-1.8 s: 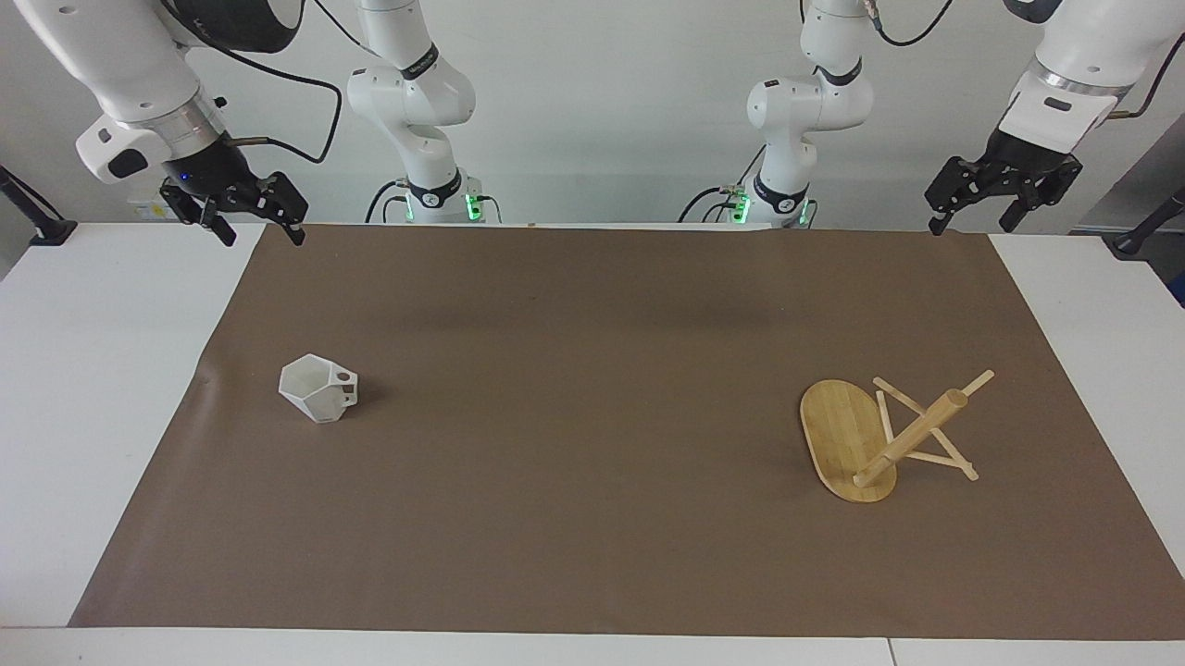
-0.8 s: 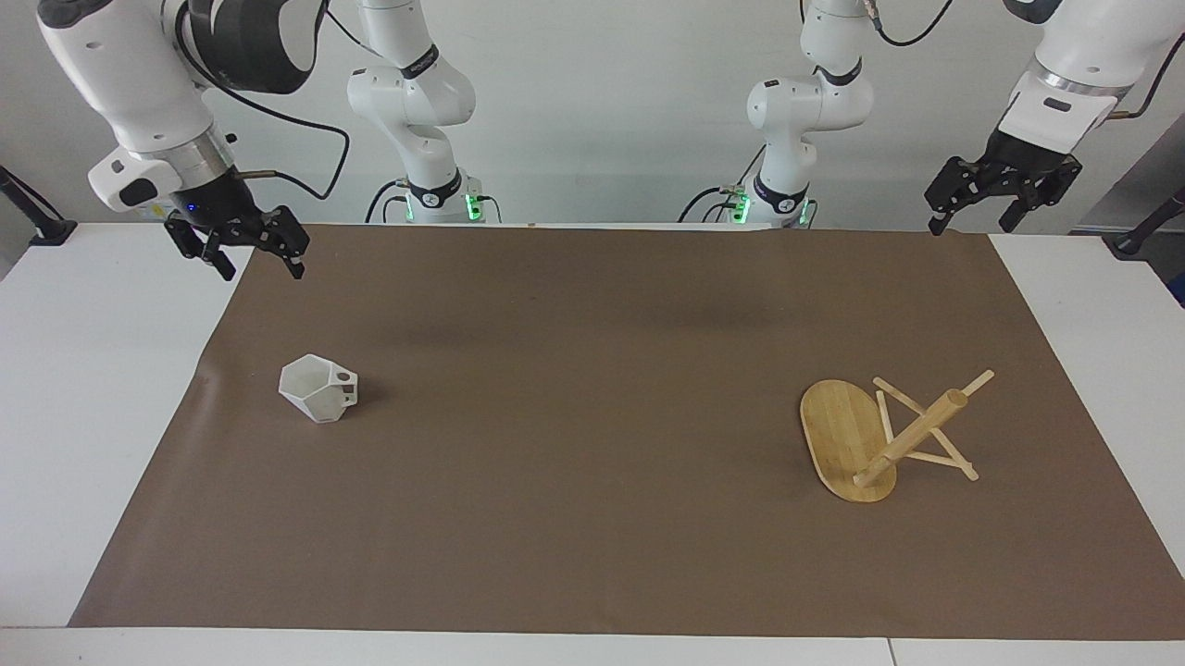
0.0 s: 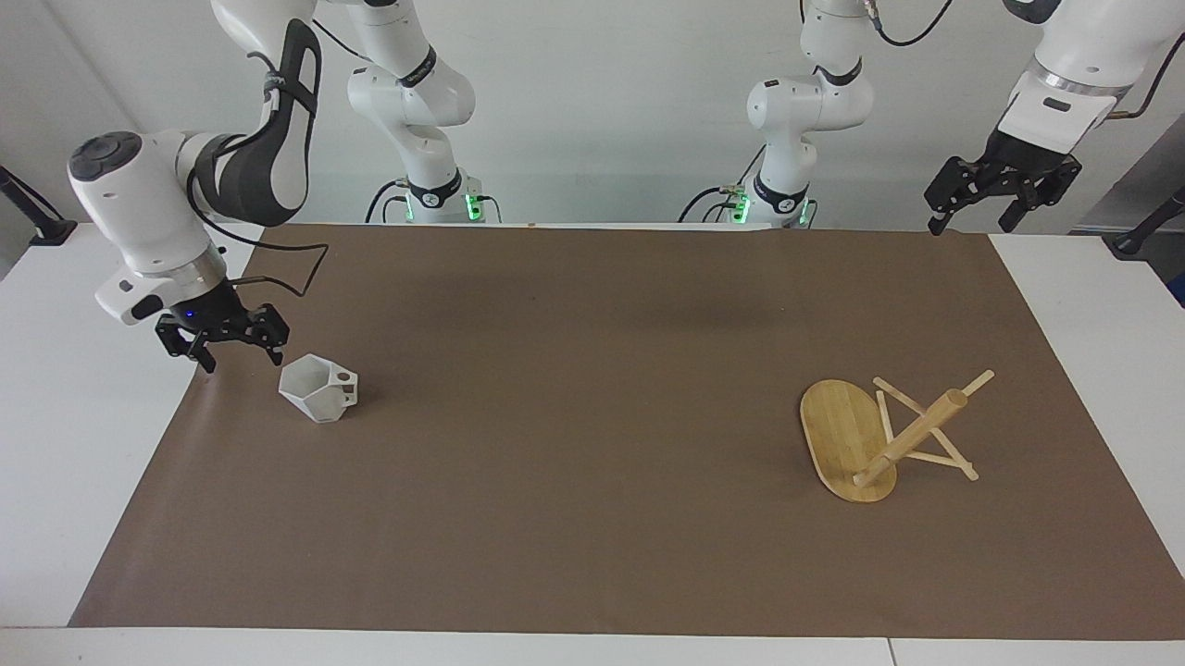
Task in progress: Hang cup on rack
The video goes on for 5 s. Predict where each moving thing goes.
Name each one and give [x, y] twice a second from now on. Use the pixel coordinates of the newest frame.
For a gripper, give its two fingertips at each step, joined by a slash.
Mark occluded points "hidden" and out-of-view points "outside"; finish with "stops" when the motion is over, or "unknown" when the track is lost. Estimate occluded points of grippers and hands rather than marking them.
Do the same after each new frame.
white hexagonal cup: [318, 388] [318, 388] [318, 388] [318, 388] [318, 388] [334, 376] [407, 327] [510, 294] [607, 274] [684, 264] [721, 248]
robot's left gripper: [939, 229]/[1005, 224] [937, 229]/[1004, 225] [935, 229]/[1002, 225] [934, 229]/[1001, 225] [932, 229]/[999, 225] [931, 229]/[998, 225] [930, 229]/[997, 225] [913, 230]/[982, 234] [889, 242]/[958, 266] [857, 240]/[915, 281] [838, 239]/[878, 288]
robot's right gripper: [214, 367]/[277, 361] [240, 392]/[299, 384] [255, 388]/[310, 381] [265, 388]/[297, 385] [281, 388]/[283, 388] [301, 377]/[303, 376] [374, 330]/[375, 330] [485, 299]/[486, 297] [580, 291]/[581, 289] [647, 278]/[649, 276] [683, 258]/[684, 257]

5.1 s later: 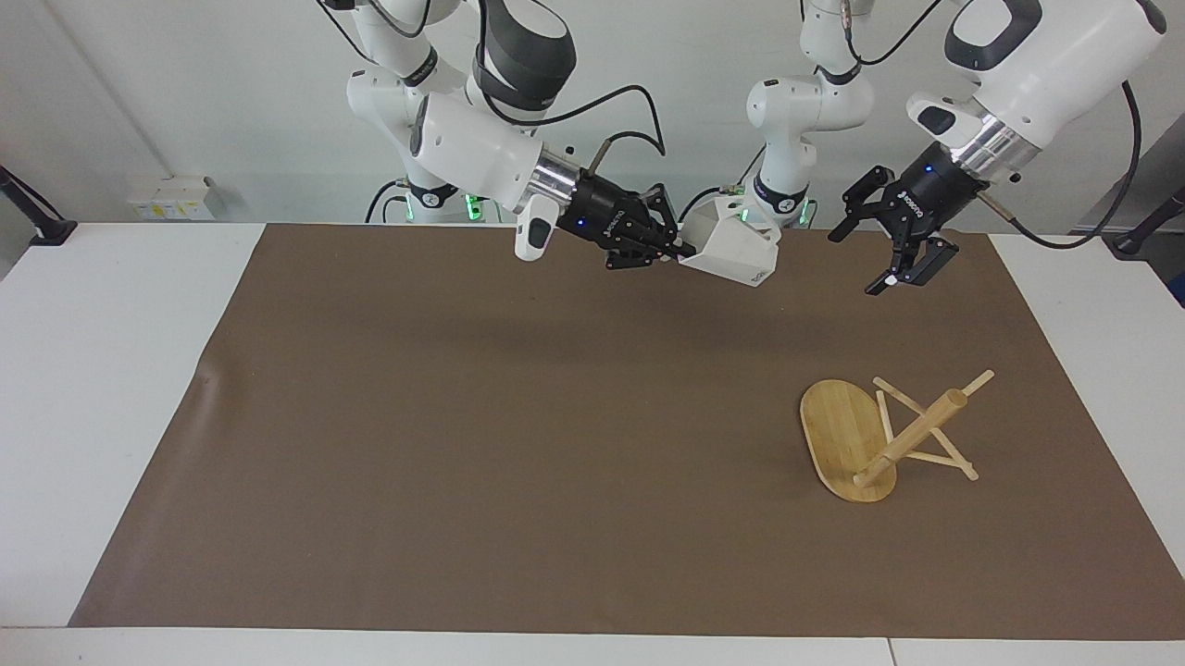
white hexagonal cup: [729, 244] [752, 246] [755, 244] [755, 244] [754, 244] [754, 244] [751, 244] [751, 245] [768, 251] [786, 279] [809, 317]
robot's left gripper: [836, 241]/[871, 290] [814, 245]/[837, 293] [795, 245]/[817, 293] [774, 246]/[795, 293] [764, 244]/[782, 286] [763, 251]/[777, 285] [760, 252]/[774, 286] [760, 251]/[773, 285] [778, 258]/[795, 292] [795, 282]/[820, 313] [807, 307]/[844, 334]
robot's right gripper: [692, 258]/[693, 256] [713, 262]/[715, 260] [718, 258]/[719, 257] [717, 259]/[719, 257] [717, 259]/[718, 258] [716, 260]/[718, 259] [713, 264]/[716, 260] [692, 278]/[725, 246] [679, 284]/[721, 244] [661, 298]/[703, 260] [544, 362]/[593, 335]

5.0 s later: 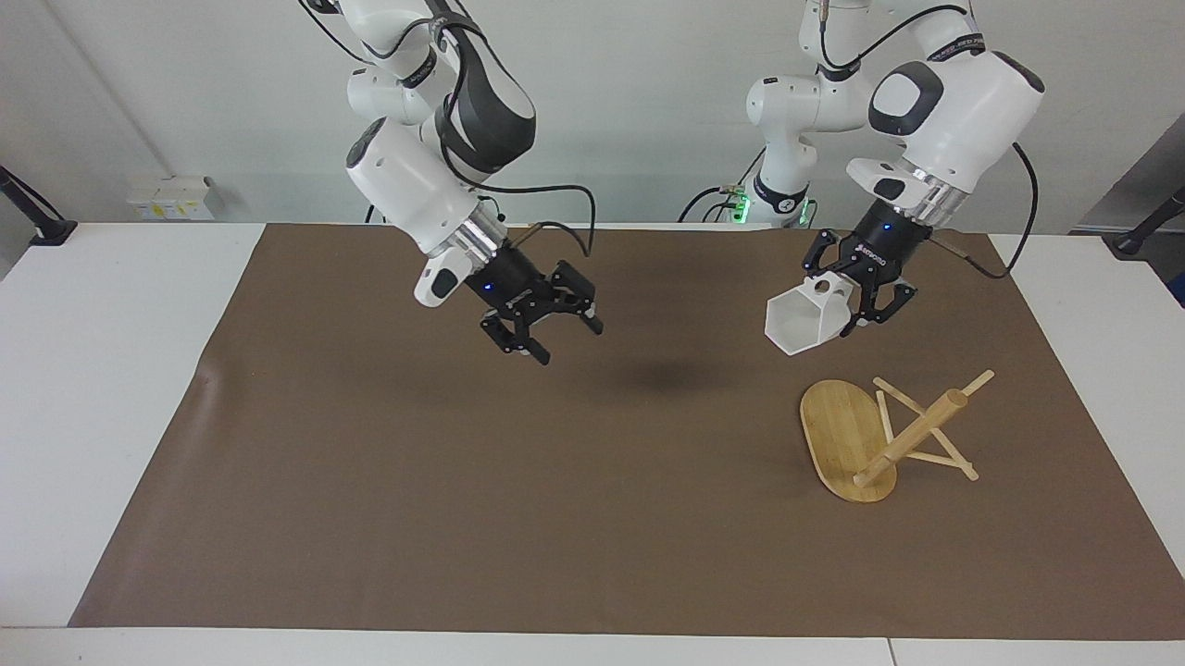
white hexagonal cup: [809, 314] [818, 363] [832, 393] [850, 404] [860, 407] [865, 409] [871, 411] [878, 412] [880, 413] [879, 413] [880, 422]
robot's left gripper: [807, 305]/[844, 333] [802, 352]/[843, 375] [811, 371]/[853, 391] [817, 383]/[858, 398] [828, 386]/[868, 400] stops
robot's right gripper: [550, 360]/[599, 331] [384, 387]/[442, 368] [292, 349]/[349, 338] [259, 306]/[319, 306] [228, 267]/[292, 269] [217, 254]/[283, 257] [220, 240]/[286, 243] [226, 241]/[291, 243] stops

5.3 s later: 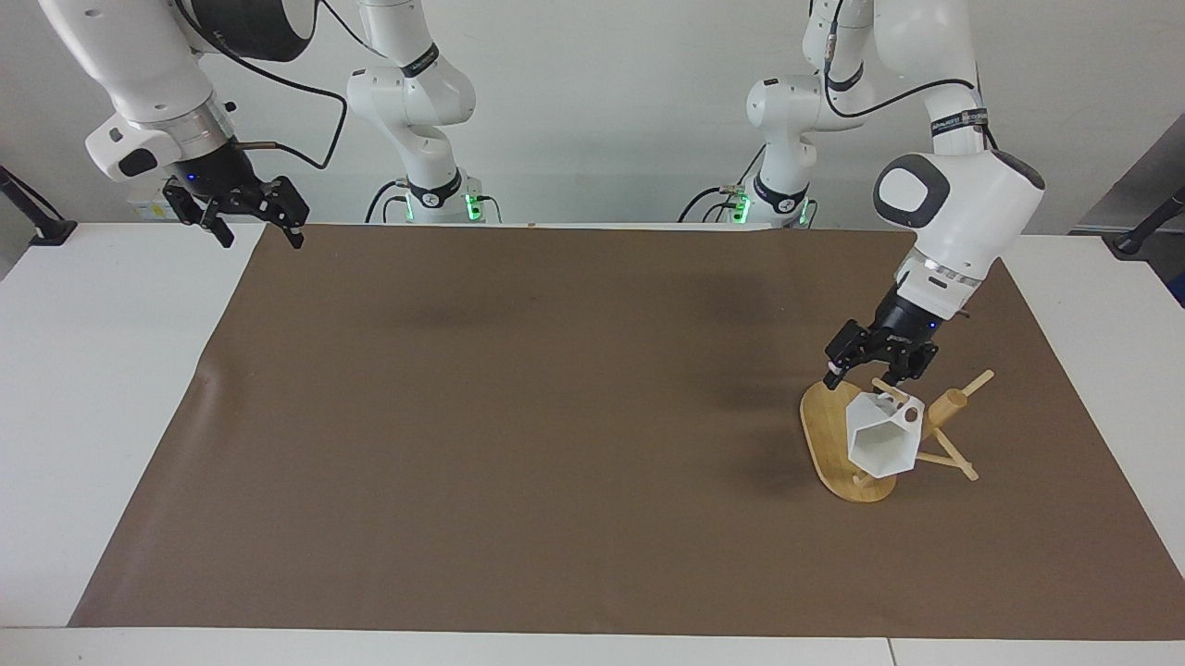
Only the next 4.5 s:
robot's left gripper: [833, 387]/[879, 394] [832, 380]/[879, 389] [867, 331]/[926, 341] [905, 250]/[973, 258] [929, 198]/[999, 205] [933, 194]/[1003, 201] [945, 209]/[1013, 215] [940, 207]/[1008, 213] stops

